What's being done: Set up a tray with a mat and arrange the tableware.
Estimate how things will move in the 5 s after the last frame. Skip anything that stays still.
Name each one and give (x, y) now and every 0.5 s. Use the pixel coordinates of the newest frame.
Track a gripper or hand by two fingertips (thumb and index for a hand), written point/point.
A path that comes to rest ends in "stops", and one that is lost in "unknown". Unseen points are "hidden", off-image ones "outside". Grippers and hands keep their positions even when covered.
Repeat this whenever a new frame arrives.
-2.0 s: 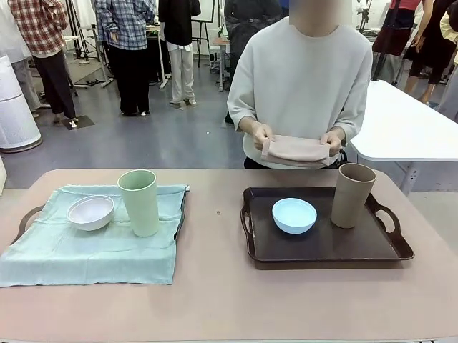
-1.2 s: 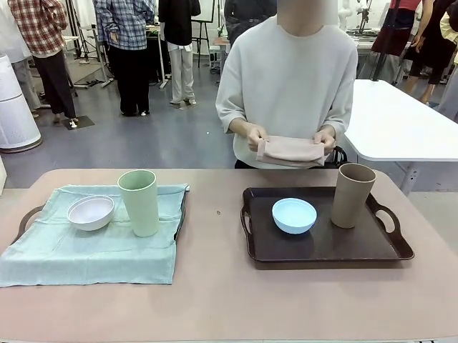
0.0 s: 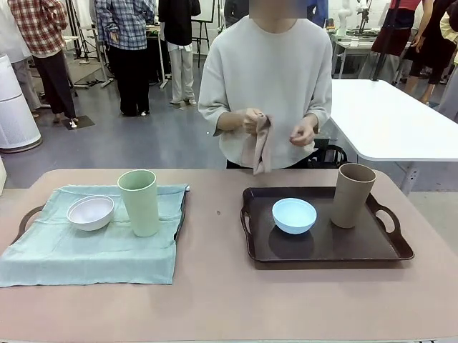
beige cloth mat: (259, 145) (268, 145) (274, 145) (272, 145) (275, 145) (280, 147) (289, 139) (290, 130) (284, 126) (274, 125) (281, 128)
hand on the left: (263, 114)/(258, 120) (271, 116)/(265, 120) (277, 116)/(270, 121) (278, 116)/(269, 121) (275, 116)/(267, 121) (260, 119)/(251, 122) (242, 117)/(235, 122) (241, 100)/(236, 106) (249, 75)/(245, 82) (269, 64)/(266, 71) (286, 76)/(281, 81)
hand on the right: (292, 136)/(291, 141) (285, 125)/(286, 132) (280, 115)/(283, 125) (282, 117)/(284, 126) (287, 119)/(289, 127) (308, 123)/(313, 127) (339, 121)/(346, 123) (345, 126)/(350, 129) (335, 137)/(335, 142) (323, 131)/(321, 137) (302, 91)/(299, 94)
robot's left gripper: outside outside (48, 146)/(23, 158) (113, 169)/(78, 172) (133, 163)/(96, 166) (152, 163)/(115, 163) (211, 163)/(173, 159) (239, 167)/(203, 166) (245, 166)/(209, 167) (254, 169)/(218, 172) (270, 182)/(235, 185)
robot's right gripper: outside outside outside outside outside outside (455, 162)/outside (441, 165)/outside (442, 165)/outside (414, 165)/(442, 195) (414, 172)/(437, 199)

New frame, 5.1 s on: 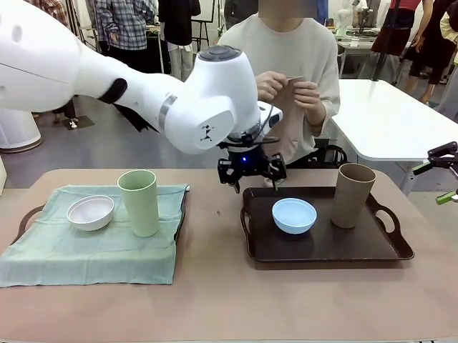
beige cloth mat: (283, 129) (286, 129) (278, 133) (281, 131) (285, 133) (286, 135) (286, 137) (286, 139) stops
hand on the left: (288, 79)/(283, 84) (260, 87)/(256, 92) (254, 93)/(250, 99) (274, 89)/(270, 94) (287, 90)/(282, 95) (292, 92)/(286, 96) (293, 97)/(287, 100) (291, 101)/(285, 104) (287, 104)/(281, 108) (283, 107)/(278, 111) (283, 104)/(278, 108)
hand on the right: (298, 82)/(293, 85) (316, 85)/(311, 89) (311, 96)/(308, 101) (288, 90)/(285, 95) (293, 92)/(287, 97) (296, 92)/(290, 99) (299, 94)/(293, 102) (300, 98)/(294, 106) (297, 104)/(292, 110) (295, 109)/(291, 114) (298, 102)/(293, 109)
robot's left gripper: (274, 187)/(239, 189) (293, 200)/(258, 200) (296, 199)/(262, 200) (295, 201)/(261, 201) (292, 205)/(259, 204) (296, 204)/(263, 203) (301, 208)/(268, 207) (299, 207)/(267, 206) (296, 209)/(264, 207) (292, 208)/(260, 208) (276, 212)/(268, 212)
robot's right gripper: (415, 174)/(436, 201) (399, 177)/(418, 201) (382, 187)/(400, 209) (381, 189)/(399, 210) (371, 188)/(383, 207) (363, 190)/(374, 208) (357, 192)/(369, 210) (348, 197)/(360, 215) (343, 198)/(356, 216) (334, 203)/(348, 221) (334, 211)/(337, 215)

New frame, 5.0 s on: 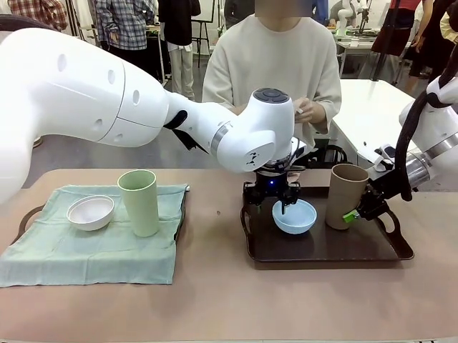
light blue bowl: (294, 216) (291, 214) (292, 211) (302, 183) (312, 155) (316, 145) stops
tall brown cup: (346, 197) (346, 197) (348, 196) (373, 169) (397, 143) (407, 132) stops
beige cloth mat: (286, 142) (290, 130) (295, 124) (292, 120) (289, 117) (298, 142) (314, 185) (327, 224) (330, 238) stops
hand on the left: (283, 104)/(278, 108) (287, 75)/(284, 81) (240, 74)/(243, 81) (232, 74)/(235, 81) (224, 74)/(227, 81) (230, 114)/(233, 122) (247, 180)/(250, 190) (253, 216)/(251, 231) (246, 201)/(241, 213) (240, 181)/(236, 188) (231, 172)/(226, 178)
hand on the right: (298, 102)/(293, 109) (307, 76)/(301, 81) (351, 81)/(343, 86) (357, 72)/(351, 77) (363, 64)/(358, 68) (384, 104)/(382, 110) (414, 176)/(415, 185) (421, 218)/(432, 231) (382, 201)/(395, 211) (353, 177)/(362, 182) (322, 164)/(324, 172)
robot's left gripper: (276, 212)/(268, 212) (274, 214)/(266, 214) (273, 211)/(271, 211) (280, 185)/(278, 185) (292, 149)/(290, 149) stops
robot's right gripper: (334, 211)/(337, 215) (334, 208)/(341, 218) (335, 205)/(346, 220) (349, 177)/(365, 193) (374, 151)/(394, 171) (377, 149)/(399, 169) stops

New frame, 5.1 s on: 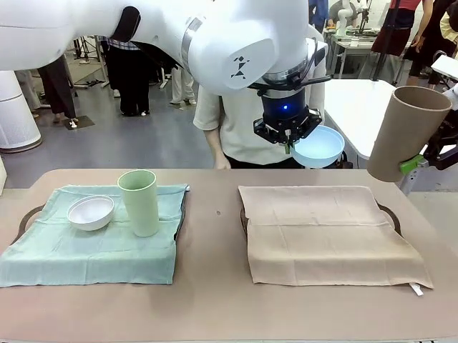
light blue bowl: (317, 146) (317, 147) (309, 163) (302, 178) (294, 194) (294, 200) (293, 203) stops
tall brown cup: (408, 133) (406, 136) (393, 148) (381, 160) (369, 172) (359, 185) (354, 192) stops
hand on the left: (229, 170)/(223, 177) (228, 171)/(223, 178) (225, 171)/(221, 178) (223, 170)/(219, 178) (220, 170)/(216, 178) (215, 170)/(211, 178) (215, 170)/(210, 178) (216, 170)/(211, 178) stops
hand on the right: (314, 161)/(315, 171) (330, 164)/(331, 172) (320, 166)/(322, 174) (310, 167)/(313, 176) (301, 169)/(304, 177) (294, 169)/(298, 177) stops
robot's left gripper: (292, 149)/(290, 149) (291, 150)/(289, 150) (278, 181)/(277, 181) (275, 195)/(273, 195) (273, 196)/(272, 196) (273, 200)/(272, 200) (273, 204)/(271, 204) (274, 207)/(273, 207) (289, 205)/(259, 206) (286, 202)/(265, 204) (284, 196)/(260, 196)
robot's right gripper: (378, 149)/(400, 169) (376, 151)/(398, 172) (360, 175)/(380, 194) (351, 179)/(363, 195) (353, 181)/(365, 197) (345, 196)/(357, 211) (339, 201)/(351, 216) (339, 204)/(351, 219) (339, 200)/(353, 218) (363, 196)/(375, 214) (392, 181)/(399, 195)

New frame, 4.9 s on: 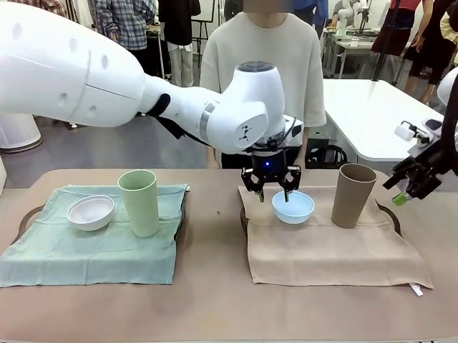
robot's left gripper: (286, 198)/(263, 199) (266, 177)/(241, 174) (245, 152)/(218, 149) (243, 152)/(216, 149) (244, 151)/(216, 149) (244, 151)/(217, 149) (200, 147)/(174, 146) (91, 153)/(64, 152) (90, 155)/(64, 153) (37, 142)/(16, 147) outside
robot's right gripper: (387, 187)/(396, 202) (419, 155)/(410, 169) (409, 147)/(383, 160) (401, 145)/(373, 155) (403, 145)/(375, 156) (403, 145)/(375, 157) (427, 153)/(398, 160) outside/(451, 162) outside/(453, 162) outside outside

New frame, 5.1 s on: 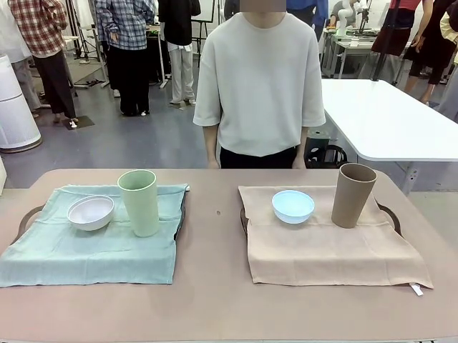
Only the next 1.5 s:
hand on the left: (219, 169)/(215, 178) (216, 170)/(212, 178) (212, 170)/(208, 179) (209, 171)/(205, 179)

